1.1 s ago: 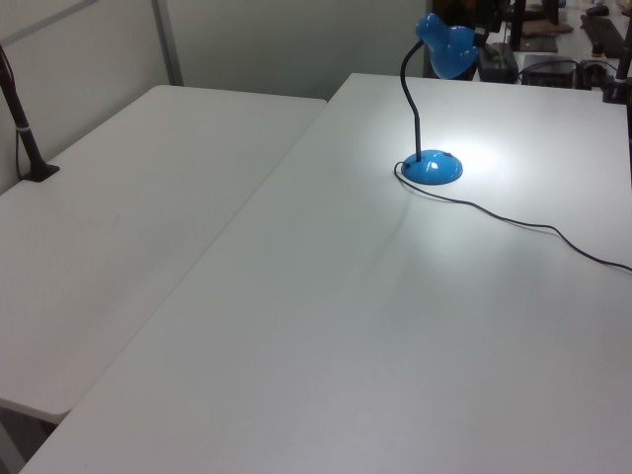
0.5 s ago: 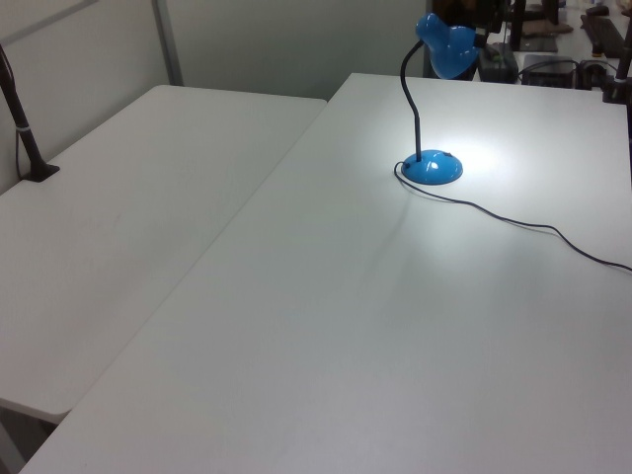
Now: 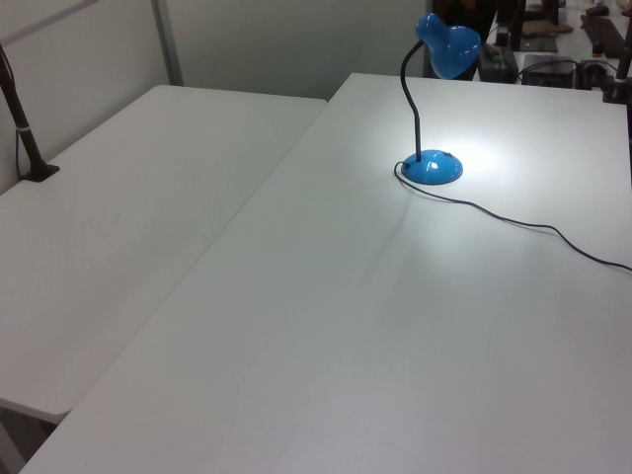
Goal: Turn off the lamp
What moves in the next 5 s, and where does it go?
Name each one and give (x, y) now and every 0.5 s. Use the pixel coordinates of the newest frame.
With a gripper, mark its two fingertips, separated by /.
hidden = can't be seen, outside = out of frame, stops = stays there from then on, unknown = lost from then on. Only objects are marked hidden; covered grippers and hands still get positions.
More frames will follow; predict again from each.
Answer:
gripper: (507, 32)/(500, 46) (539, 19)/(556, 30) (577, 41)/(591, 44) (564, 79)/(565, 79) (525, 102)/(525, 102) (481, 129)/(481, 130) (449, 147)/(449, 147) stops

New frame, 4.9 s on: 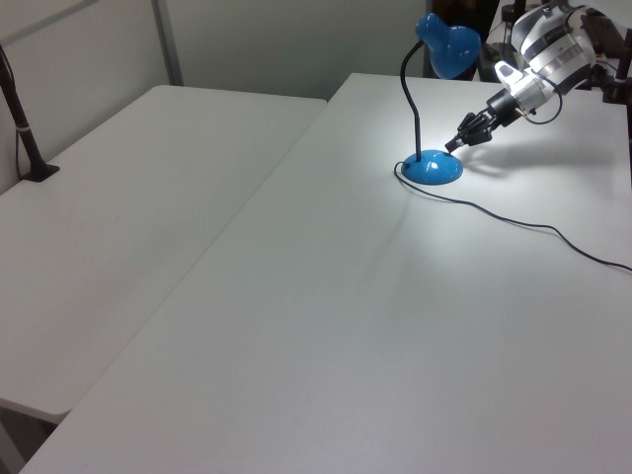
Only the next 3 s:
gripper: (448, 150)/(448, 150) (445, 152)/(445, 152) (462, 158)/(462, 158) (489, 144)/(489, 145) (569, 74)/(569, 74) (533, 13)/(533, 13) (491, 38)/(490, 40)

